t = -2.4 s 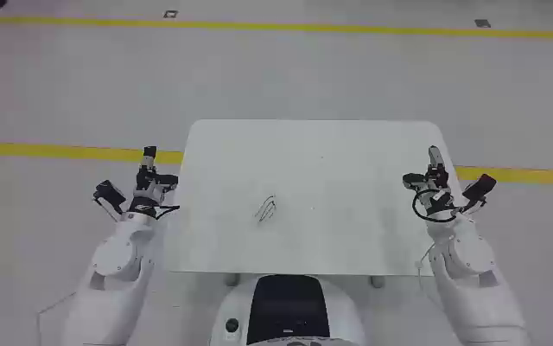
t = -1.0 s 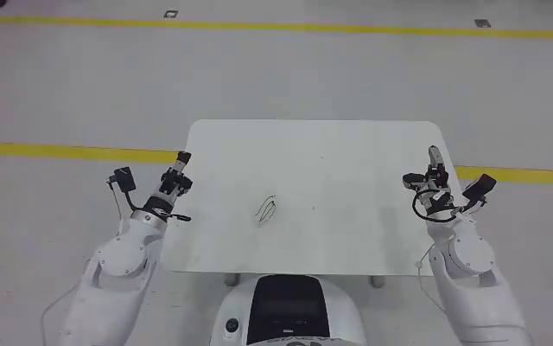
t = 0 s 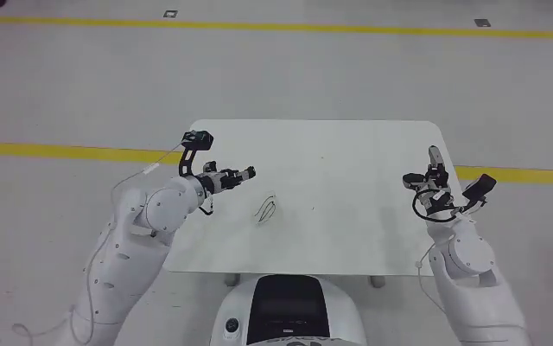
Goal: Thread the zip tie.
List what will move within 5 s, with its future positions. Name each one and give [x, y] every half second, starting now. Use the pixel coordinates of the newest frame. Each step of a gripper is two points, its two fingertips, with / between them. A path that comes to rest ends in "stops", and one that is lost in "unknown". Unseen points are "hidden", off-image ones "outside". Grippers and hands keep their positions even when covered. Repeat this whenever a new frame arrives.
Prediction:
robot's left gripper: [212, 171]/[254, 171] [218, 170]/[262, 179] [239, 177]/[281, 194] [240, 180]/[281, 201] [244, 190]/[285, 211] [246, 190]/[286, 211] [245, 193]/[286, 211] [245, 195]/[286, 211] [246, 195]/[286, 212] [253, 196]/[281, 209] [259, 202]/[270, 207]

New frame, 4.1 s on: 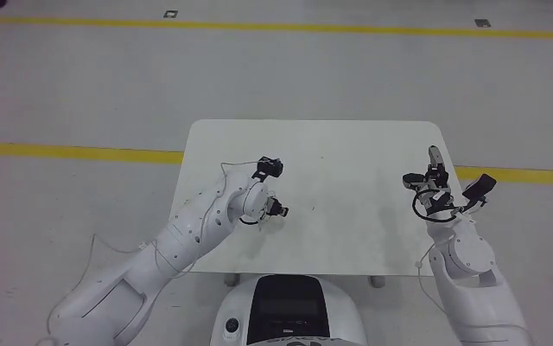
robot's left gripper: [247, 195]/[287, 212] [256, 198]/[277, 207] [260, 202]/[269, 207] [264, 204]/[268, 206] [264, 205]/[269, 208] [264, 206]/[267, 207] [263, 206]/[268, 208] [264, 207]/[266, 208] [265, 204]/[266, 204] [264, 202]/[264, 202] [262, 198]/[262, 198]

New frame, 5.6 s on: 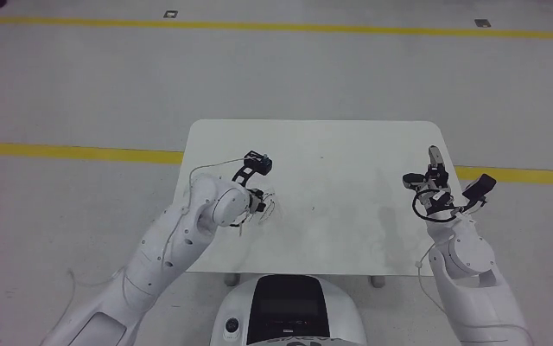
black zip tie: [262, 206] [260, 205] [257, 200] [251, 199] [247, 197] [244, 189] [237, 183] stops
robot's left gripper: [259, 200]/[259, 200] [259, 199]/[259, 200] [257, 193]/[257, 193] [253, 195]/[253, 195] [251, 196]/[252, 197] [247, 185]/[247, 186] [239, 177]/[239, 177] stops
robot's right gripper: [434, 145]/[409, 175] [434, 145]/[409, 175] [434, 145]/[409, 175] [434, 145]/[409, 175] [434, 145]/[409, 175] [434, 145]/[409, 175] [434, 145]/[409, 175] [426, 144]/[403, 175] [338, 157]/[342, 188] [333, 156]/[341, 185] [287, 172]/[314, 191]

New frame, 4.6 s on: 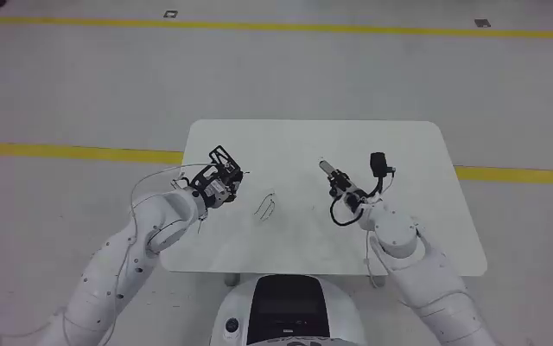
black zip tie: [235, 180] [235, 180] [235, 180] [236, 182] [238, 186] [242, 189] stops
robot's left gripper: [239, 176]/[240, 176] [239, 176]/[240, 176] [239, 176]/[240, 176] [239, 176]/[240, 177] [243, 180]/[243, 180] [248, 186]/[248, 186] stops
robot's right gripper: [320, 160]/[335, 187] [287, 172]/[314, 191] [268, 182]/[290, 206] [268, 178]/[285, 208] [265, 167]/[275, 206] [265, 164]/[272, 203] [263, 169]/[271, 206] [259, 180]/[262, 194] [256, 181]/[258, 185] stops

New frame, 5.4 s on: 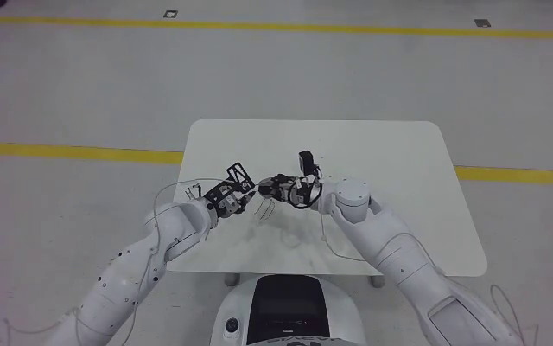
black zip tie: [247, 189] [254, 186] [260, 183] [267, 180] [262, 182] [257, 186] [255, 186] [254, 189] [253, 190] [250, 192] [247, 193]
robot's left gripper: [245, 181]/[251, 190] [231, 168]/[259, 208] [226, 171]/[258, 199] [226, 178]/[255, 194] [234, 190]/[254, 193] [241, 193]/[242, 179] [242, 195]/[241, 178] [243, 208]/[234, 188] [247, 211]/[239, 190] [251, 212]/[239, 189] [249, 207]/[238, 180]
robot's right gripper: [258, 182]/[258, 183] [265, 179]/[265, 179] [275, 177]/[275, 177] [274, 177]/[274, 177] [271, 178]/[271, 178] [266, 183]/[266, 183] [264, 183]/[264, 183] [262, 186]/[262, 187] [263, 186]/[263, 186] [259, 190]/[259, 190] [253, 187]/[253, 188]

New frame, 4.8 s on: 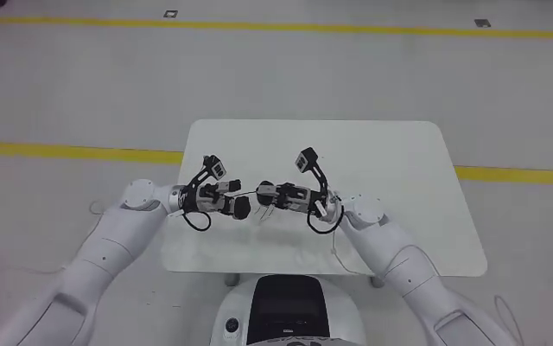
black zip tie: [248, 193] [245, 192] [243, 193] [243, 198] [243, 202] [244, 202] [247, 203] stops
robot's left gripper: [250, 210]/[238, 184] [249, 207]/[238, 180] [249, 207]/[238, 180] [249, 207]/[238, 180] [249, 207]/[238, 180] [250, 207]/[239, 181] [249, 209]/[242, 184] [252, 210]/[246, 188] [252, 213]/[246, 187] [254, 210]/[250, 193] [255, 210]/[251, 195]
robot's right gripper: [256, 189]/[256, 189] [253, 187]/[253, 188] [251, 188]/[251, 188] [251, 188]/[251, 188] [251, 198]/[251, 199] [251, 199]/[252, 199] [255, 200]/[255, 200] [254, 201]/[254, 201] [256, 201]/[256, 202] [259, 201]/[259, 201] [256, 205]/[257, 206]

